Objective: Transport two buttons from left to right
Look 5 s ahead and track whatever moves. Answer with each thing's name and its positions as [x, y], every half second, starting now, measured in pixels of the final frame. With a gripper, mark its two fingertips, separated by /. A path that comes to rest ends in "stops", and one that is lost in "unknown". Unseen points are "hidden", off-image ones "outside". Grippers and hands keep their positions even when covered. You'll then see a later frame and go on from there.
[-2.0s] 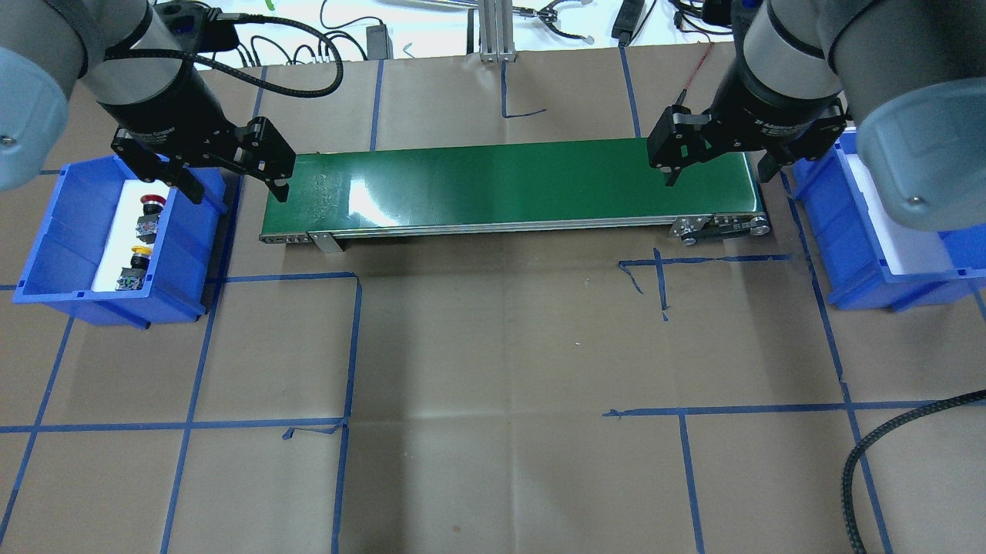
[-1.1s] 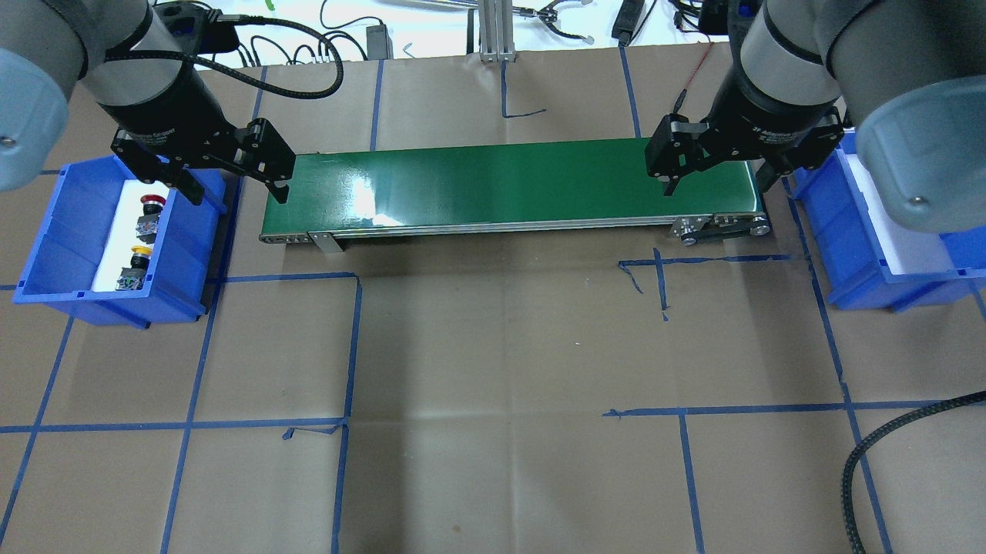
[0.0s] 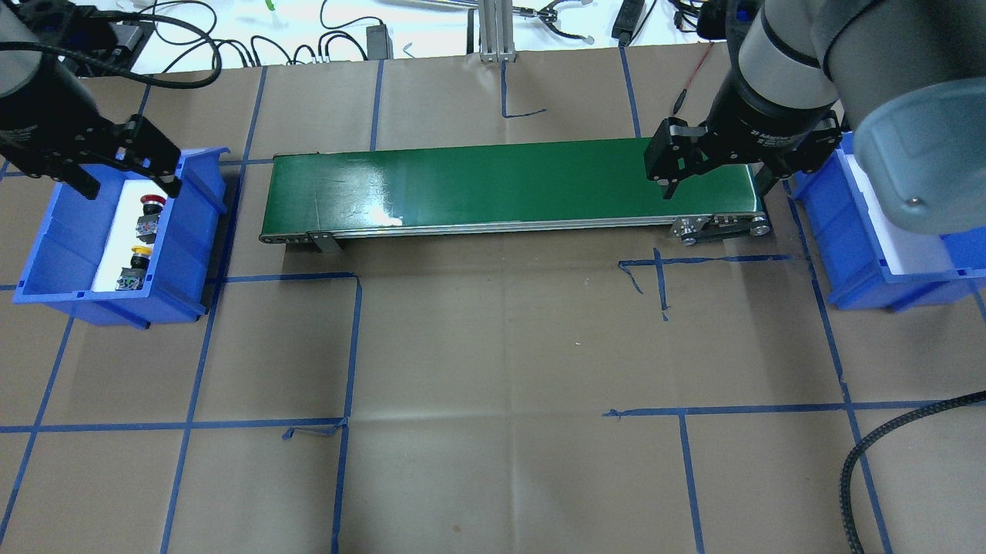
yellow-capped push button: [136, 268] [136, 268] [136, 268] [136, 268] [136, 268] [136, 268] [136, 268] [134, 269] [124, 265] [93, 245] [42, 206]
robot's left gripper: [105, 193]/[181, 191] outside/[60, 218] outside/[53, 215] [18, 217]/[79, 216] [63, 238]/[119, 237] [96, 261]/[149, 260] [107, 269]/[158, 268] [116, 275]/[159, 274] [128, 273]/[151, 271] [91, 248]/[115, 247] [35, 213]/[63, 211]

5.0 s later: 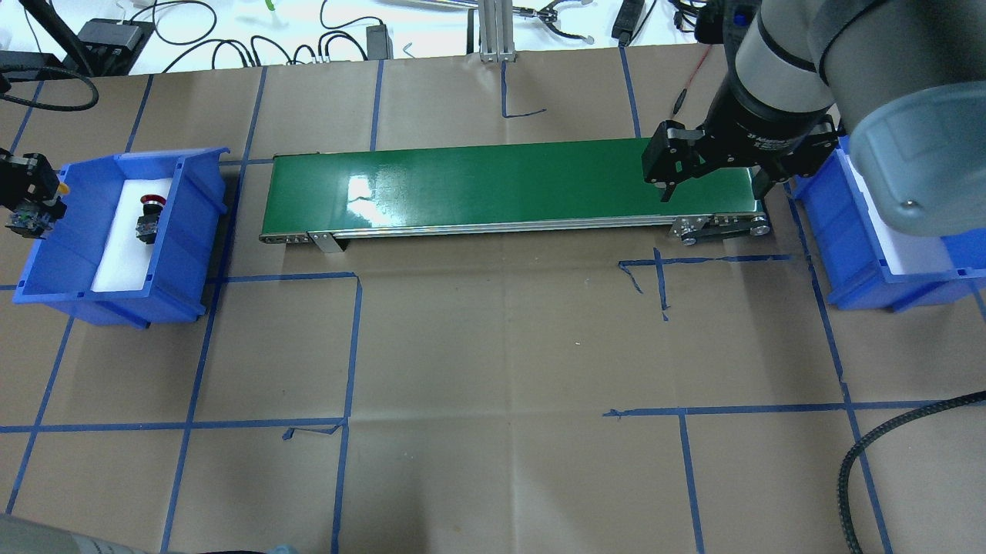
yellow-capped push button: [37, 211] [105, 158] [230, 136] [297, 159] [323, 181] [329, 187] [339, 184] [354, 183] [366, 181] [379, 180] [394, 180]
robot's left gripper: [36, 216]/[63, 215] [97, 157]/[125, 154] [225, 132]/[251, 129] [298, 162]/[322, 160] [316, 183]/[339, 181] [320, 190]/[343, 188] [307, 181]/[349, 178] [277, 155]/[334, 150] [238, 133]/[302, 127] [191, 125]/[258, 120] [79, 140]/[145, 138]

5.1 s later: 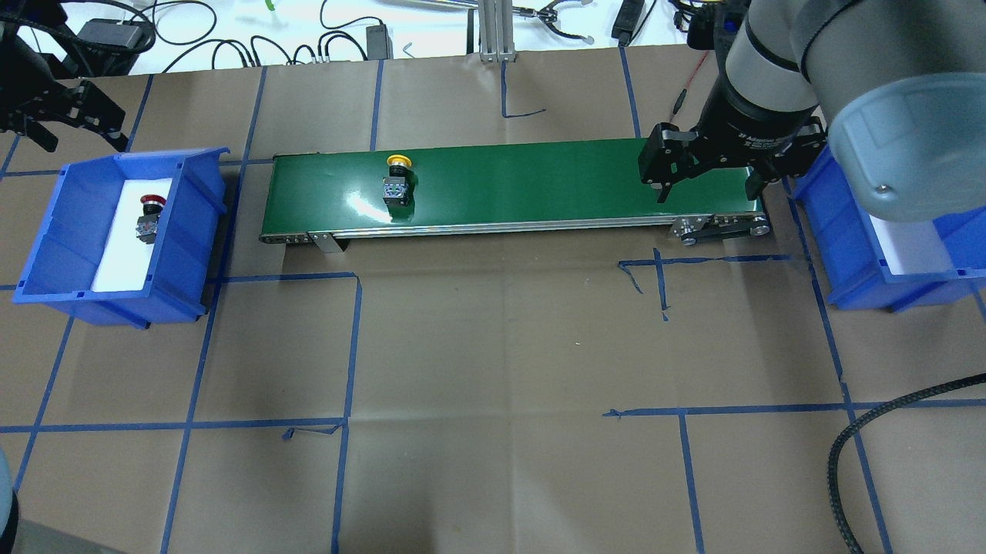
yellow-capped push button: [397, 180] [409, 179] [424, 178] [437, 177] [450, 177] [464, 177] [478, 176] [491, 175] [504, 174] [519, 174] [533, 172]
red-capped push button: [149, 218] [149, 218] [149, 218] [149, 218] [149, 218] [139, 211] [125, 202] [107, 191] [51, 159] [86, 139] [186, 127]
robot's left gripper: [60, 145]/[125, 144] [37, 166]/[99, 165] [75, 184]/[131, 184] [104, 202]/[155, 201] [125, 214]/[174, 213] [137, 217]/[173, 216] [142, 213]/[164, 212] [103, 189]/[127, 188] [44, 156]/[72, 154] [79, 137]/[108, 134] [177, 125]/[205, 121]
robot's right gripper: [662, 195]/[745, 193] [658, 196]/[739, 194] [652, 181]/[731, 179] [640, 171]/[712, 169] [635, 159]/[704, 158] [634, 157]/[702, 156] [633, 158]/[700, 157] [631, 162]/[697, 161] [624, 164]/[688, 163] [617, 164]/[678, 164] [615, 169]/[675, 168]

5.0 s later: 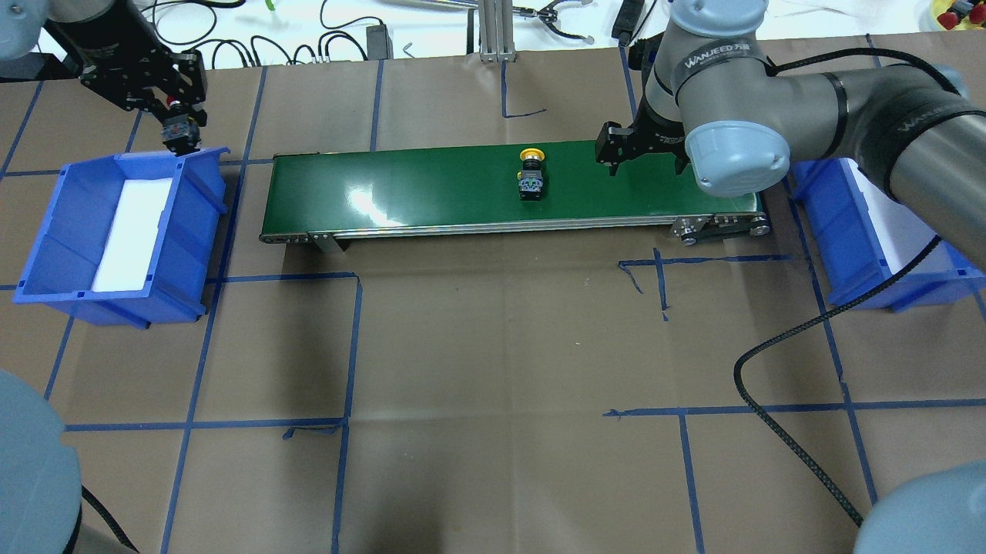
yellow-capped push button: [532, 172] [544, 172] [559, 172] [573, 171] [587, 171] [600, 171] [613, 171] [628, 170] [642, 169] [655, 171] [686, 149]
red-capped push button: [180, 126] [237, 132] [266, 162] [297, 180] [310, 185] [312, 185] [317, 191] [332, 188] [347, 188] [359, 186] [373, 186]
robot's left gripper: [168, 125]/[197, 122] [228, 130]/[257, 126] [259, 160]/[285, 157] [289, 177]/[313, 176] [302, 184]/[325, 183] [305, 185]/[328, 183] [303, 182]/[331, 180] [278, 159]/[333, 156] [243, 140]/[306, 136] [230, 162]/[302, 160] [224, 194]/[298, 192]
robot's right gripper: [615, 169]/[675, 168] [614, 168]/[675, 168] [614, 169]/[673, 169] [613, 165]/[671, 165] [611, 163]/[668, 163] [610, 162]/[667, 162] [609, 170]/[664, 170] [609, 170]/[664, 172] [621, 173]/[676, 175] [639, 184]/[666, 185] [665, 162]/[690, 163]

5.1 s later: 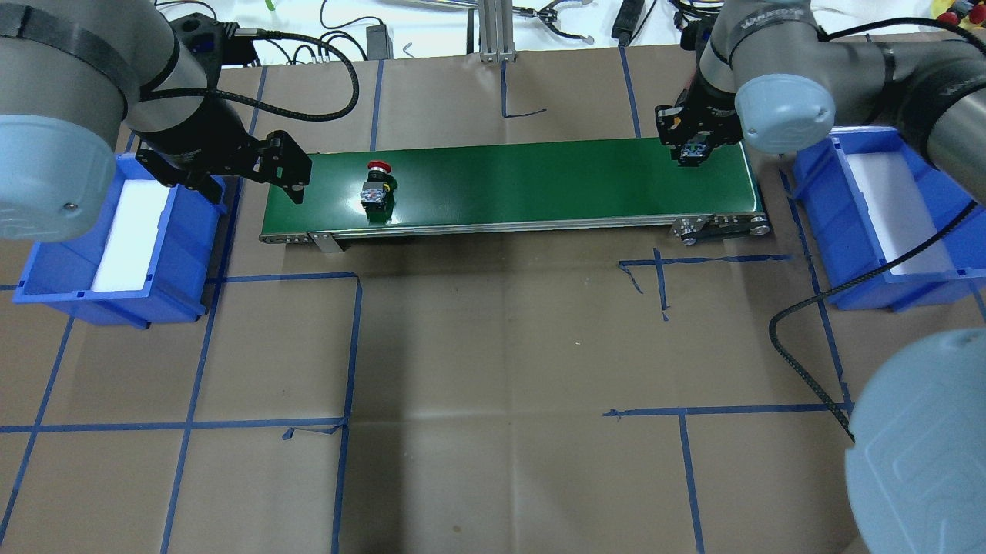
yellow-capped push button: [693, 145] [840, 107] [929, 134] [927, 188] [906, 225] [895, 239] stops
red-capped push button: [376, 186] [389, 186] [402, 185] [415, 184] [428, 183] [439, 183] [453, 182] [466, 180] [478, 180] [492, 179] [504, 178]
robot's right gripper: [677, 154]/[703, 154] [820, 118]/[850, 116] [923, 151]/[953, 147] [920, 211]/[947, 207] [898, 241]/[923, 238] [883, 257]/[907, 254] [884, 251]/[913, 247] [881, 233]/[929, 227] [885, 186]/[943, 178] [888, 126]/[954, 117] [802, 113]/[870, 110]

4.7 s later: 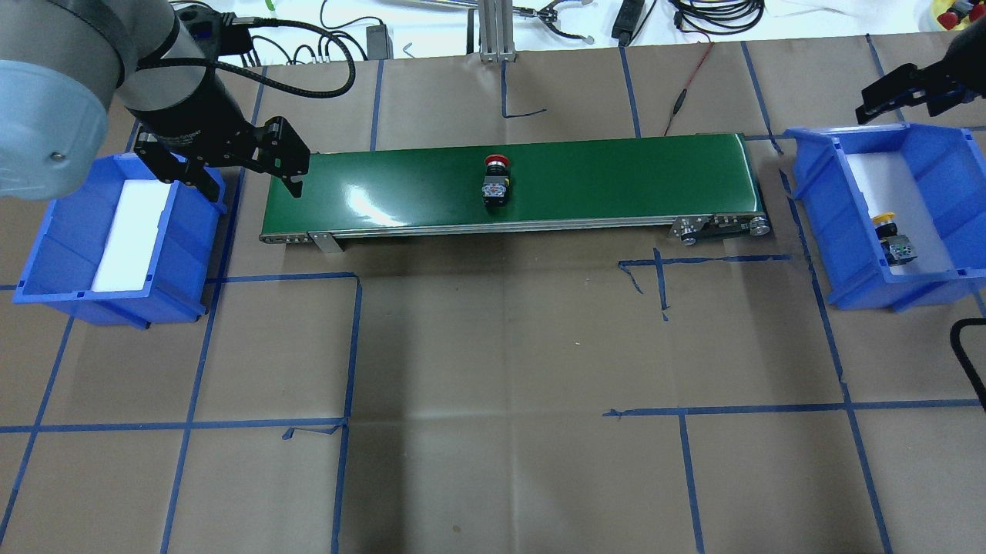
red-capped push button: [496, 178] [508, 178] [520, 177] [532, 177] [544, 176] [556, 176] [568, 175] [579, 175] [592, 175] [605, 174] [621, 174]
robot's right gripper: [865, 116]/[931, 109] [777, 116]/[847, 112] [717, 118]/[789, 113] [691, 132]/[763, 129] [685, 139]/[756, 135] [678, 148]/[745, 145] [660, 149]/[723, 146] [650, 159]/[710, 156] [645, 167]/[704, 166] [635, 175]/[693, 175] [620, 173]/[676, 176]

